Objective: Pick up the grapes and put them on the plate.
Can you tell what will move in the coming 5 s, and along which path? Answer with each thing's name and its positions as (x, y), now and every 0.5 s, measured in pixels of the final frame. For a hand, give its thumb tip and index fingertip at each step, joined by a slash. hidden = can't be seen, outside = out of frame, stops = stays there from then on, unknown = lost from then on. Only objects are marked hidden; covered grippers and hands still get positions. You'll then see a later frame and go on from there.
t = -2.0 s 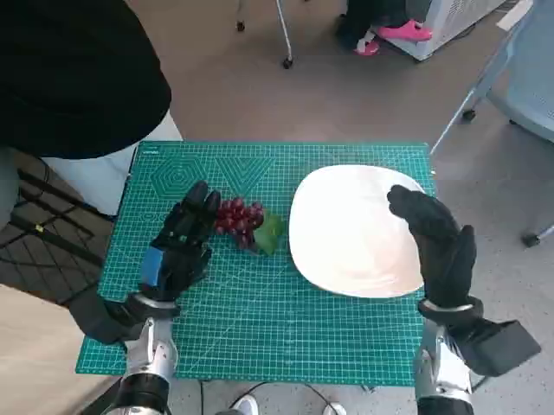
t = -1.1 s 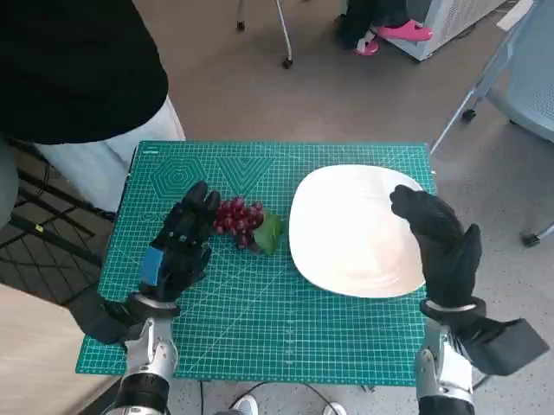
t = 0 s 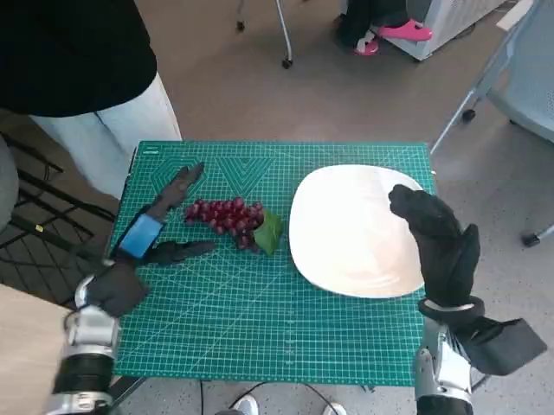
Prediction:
left black-gloved robot hand: (214, 246)/(203, 164) (214, 237)/(217, 156) (229, 243)/(236, 170) (237, 245)/(243, 185) (240, 245)/(250, 189) (241, 245)/(253, 190) (242, 244)/(256, 191) (242, 244)/(257, 194) (243, 243)/(258, 195) (244, 234)/(258, 196) (245, 227)/(257, 198)

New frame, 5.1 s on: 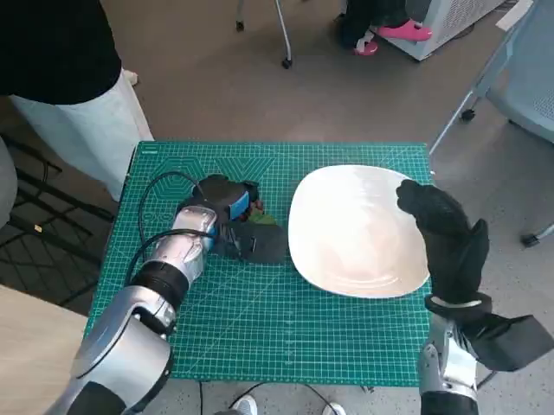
bunch of red grapes with green leaf: (238, 220) (238, 220) (238, 220) (238, 216) (238, 206) (239, 195) (240, 192) (241, 193) (246, 194) (305, 186) (367, 193)
left black-gloved robot hand: (245, 226)/(256, 199) (245, 226)/(256, 199) (245, 226)/(255, 199) (243, 222)/(255, 195) (241, 212)/(255, 185) (239, 202)/(255, 174) (239, 198)/(255, 171) (240, 199)/(256, 172) (245, 200)/(261, 174) (303, 197)/(325, 163) (367, 205)/(392, 173)
right black-gloved robot hand: (482, 220)/(405, 182) (483, 221)/(406, 182) (484, 221)/(406, 182) (484, 221)/(406, 181) (483, 220)/(405, 181) (481, 220)/(404, 181) (480, 220)/(403, 182) (480, 222)/(403, 183) (483, 224)/(405, 184) (485, 228)/(408, 187) (495, 237)/(418, 193)

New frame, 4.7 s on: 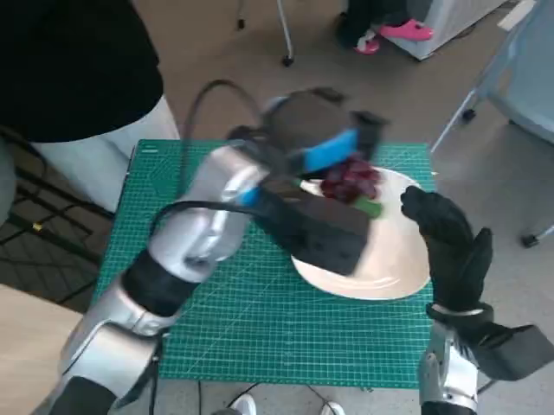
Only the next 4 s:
bunch of red grapes with green leaf: (342, 181) (384, 201) (369, 209) (346, 217) (343, 216) stops
left black-gloved robot hand: (339, 195)/(367, 156) (385, 212)/(409, 185) (372, 217)/(396, 197) (356, 226)/(384, 198) (359, 234)/(391, 181) (347, 226)/(384, 160) (321, 210)/(357, 133) (262, 181)/(272, 103) (226, 165)/(210, 131)
right black-gloved robot hand: (486, 230)/(409, 188) (500, 242)/(423, 196) (506, 246)/(429, 199) (500, 245)/(425, 198) (497, 241)/(422, 196) (493, 238)/(419, 194) (487, 234)/(412, 192) (473, 227)/(399, 186) (472, 222)/(397, 183)

